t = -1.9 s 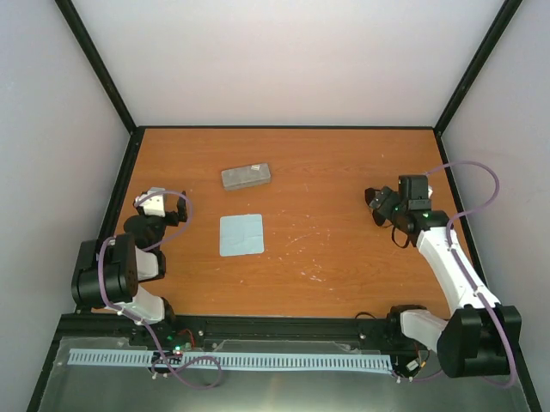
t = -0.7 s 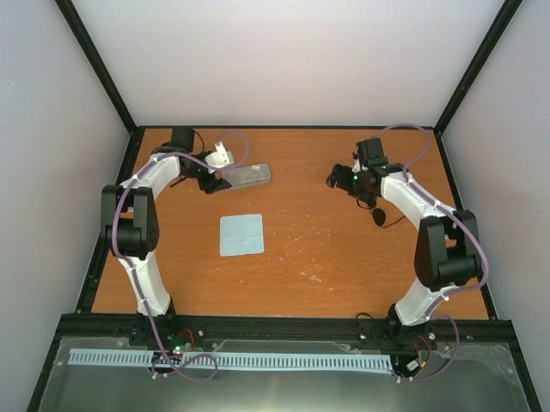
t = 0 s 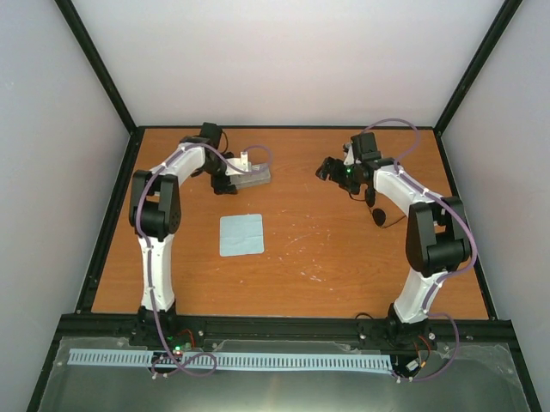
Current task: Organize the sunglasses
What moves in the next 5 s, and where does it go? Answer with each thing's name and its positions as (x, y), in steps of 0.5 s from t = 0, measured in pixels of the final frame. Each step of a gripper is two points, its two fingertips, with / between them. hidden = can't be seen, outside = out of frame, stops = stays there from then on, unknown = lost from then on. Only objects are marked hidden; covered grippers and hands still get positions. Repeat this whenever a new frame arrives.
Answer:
grey glasses case with green lining: (246, 176) (248, 175) (259, 173) (274, 161) (272, 151) (275, 152) (280, 156) (283, 158) (285, 162) stops
robot's left gripper: (234, 171)/(235, 193) (237, 168)/(240, 188) (249, 172)/(253, 185) (271, 172)/(270, 173) (271, 162)/(268, 164) (275, 165)/(272, 166) (280, 169)/(277, 171) (280, 168)/(277, 171) (281, 168)/(276, 172) (279, 171)/(277, 175) (274, 170)/(273, 172)
robot's right gripper: (317, 174)/(339, 184) (315, 175)/(337, 185) (315, 188)/(339, 194) (300, 181)/(318, 180) (282, 161)/(293, 160) (276, 153)/(285, 151) (276, 156)/(284, 154) (280, 159)/(285, 158) (282, 163)/(287, 162) (281, 166)/(287, 165) (285, 169)/(292, 169)

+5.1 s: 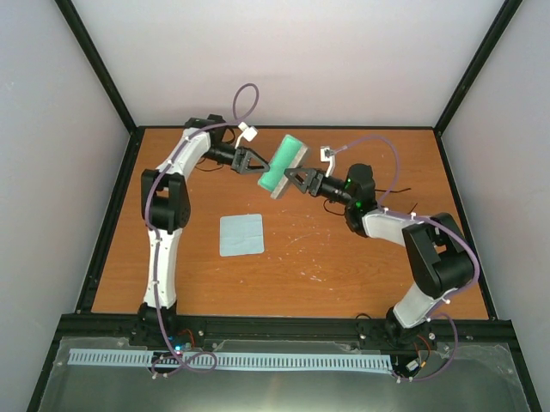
grey glasses case with green lining: (284, 166) (282, 165) (284, 157) (284, 157) (284, 156) (285, 158) (297, 178) (292, 186) stops
robot's left gripper: (268, 167)/(268, 170) (266, 166)/(264, 168) (267, 175)/(267, 177) (269, 173)/(269, 174) (269, 171)/(269, 172) (260, 164)/(262, 167) (276, 170)/(277, 174) (272, 175)/(273, 180) (273, 172)/(274, 177) (274, 171)/(277, 185) (269, 158)/(280, 185)
robot's right gripper: (285, 171)/(291, 171) (282, 173)/(290, 170) (282, 165)/(290, 162) (281, 166)/(289, 162) (282, 165)/(290, 163) (309, 194)/(331, 195) (343, 198)/(373, 204) (347, 200)/(378, 205) (347, 200)/(377, 205) (346, 201)/(377, 206) (337, 206)/(366, 207)

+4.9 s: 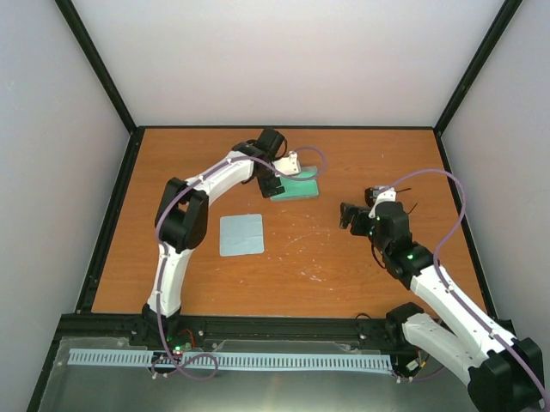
robot's left gripper: (271, 165)/(278, 192) (231, 163)/(243, 177) (214, 203)/(222, 209) (202, 195)/(211, 200) (203, 196)/(212, 200) (205, 197)/(213, 201) (206, 197)/(214, 201) (210, 211)/(218, 215) (217, 215)/(224, 220) stops
robot's right gripper: (343, 204)/(374, 208) (309, 198)/(322, 195) (262, 218)/(273, 212) (254, 216)/(264, 211) (257, 218)/(266, 214) (256, 218)/(264, 215) (255, 221)/(257, 220) stops

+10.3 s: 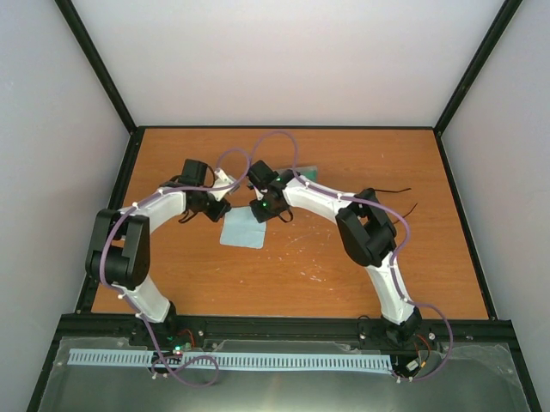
robot's left gripper: (229, 209)/(229, 209) (228, 217)/(228, 217) (227, 225)/(227, 225) (227, 229)/(228, 229) (227, 233)/(227, 233) (223, 235)/(227, 239) (221, 234)/(226, 239) (223, 223)/(225, 225) (223, 227)/(226, 229) stops
robot's right gripper: (262, 215)/(263, 215) (262, 222)/(262, 222) (261, 227)/(262, 226) (257, 234)/(260, 232) (256, 238)/(261, 235) (257, 242)/(262, 240) (256, 242)/(261, 240) (261, 236)/(264, 234) (254, 226)/(254, 226) (255, 230)/(263, 226) (258, 230)/(265, 227)

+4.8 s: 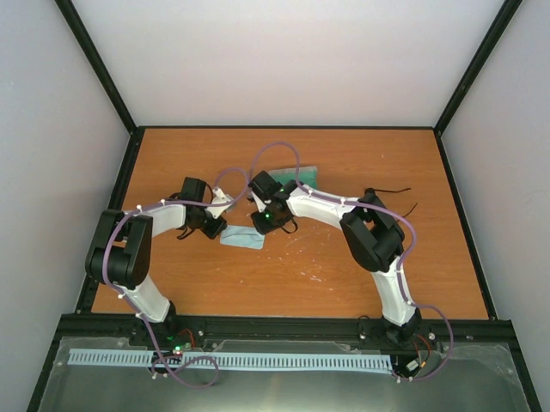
light blue cleaning cloth: (242, 237) (242, 237) (242, 237) (244, 237) (244, 237) (245, 235) (247, 228) (257, 223) (273, 218) (284, 205) (288, 200)
robot's left gripper: (225, 226)/(226, 227) (225, 227)/(226, 227) (226, 227)/(226, 228) (226, 220)/(227, 221) (225, 224)/(232, 230) (230, 230)/(231, 230) (233, 215)/(233, 215) (244, 212)/(244, 212) (258, 213)/(259, 213) (266, 198)/(267, 198) (273, 195)/(273, 195)
robot's right gripper: (258, 230)/(265, 226) (260, 233)/(266, 231) (263, 234)/(264, 234) (266, 231)/(267, 231) (266, 231)/(266, 231) (266, 231)/(266, 231) (269, 225)/(270, 225) (279, 219)/(279, 219) (294, 213)/(295, 213) (307, 203)/(307, 203) (314, 192)/(314, 192)

